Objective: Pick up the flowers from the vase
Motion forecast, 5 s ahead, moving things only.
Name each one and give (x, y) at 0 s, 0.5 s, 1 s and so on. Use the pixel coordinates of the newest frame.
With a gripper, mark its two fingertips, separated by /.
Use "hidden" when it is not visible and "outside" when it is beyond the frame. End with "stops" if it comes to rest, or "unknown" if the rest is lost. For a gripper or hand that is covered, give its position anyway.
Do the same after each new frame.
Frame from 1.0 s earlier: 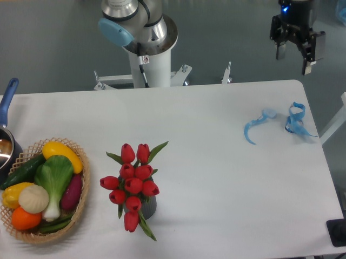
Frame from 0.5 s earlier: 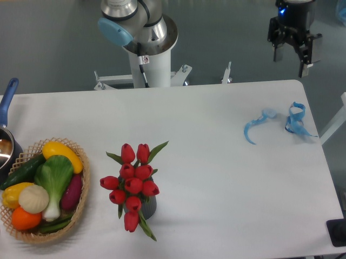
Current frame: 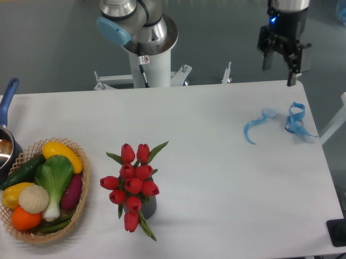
gripper: (291, 84)/(268, 69) (263, 106)/(234, 92) (248, 124)/(216, 113) (212, 147)/(184, 129) (176, 165)/(151, 142) (159, 174)/(137, 149) (155, 183)/(134, 157) (153, 192)/(132, 165) (150, 197)/(130, 170) (141, 204)/(122, 175) (133, 201)/(120, 180)

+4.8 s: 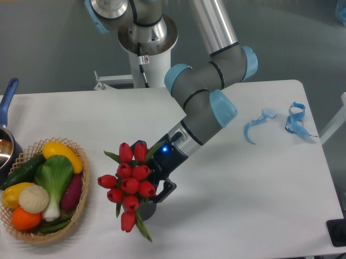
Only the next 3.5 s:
red tulip bouquet: (131, 186) (129, 183) (131, 181) (130, 169) (133, 156) (145, 143) (192, 130) (240, 126)
gripper: (137, 204)/(119, 176) (132, 199)/(121, 182) (131, 196)/(121, 182) (128, 185)/(116, 170) (132, 174)/(118, 159) (146, 168)/(128, 153) (167, 158)/(146, 143) (253, 156)/(231, 145)

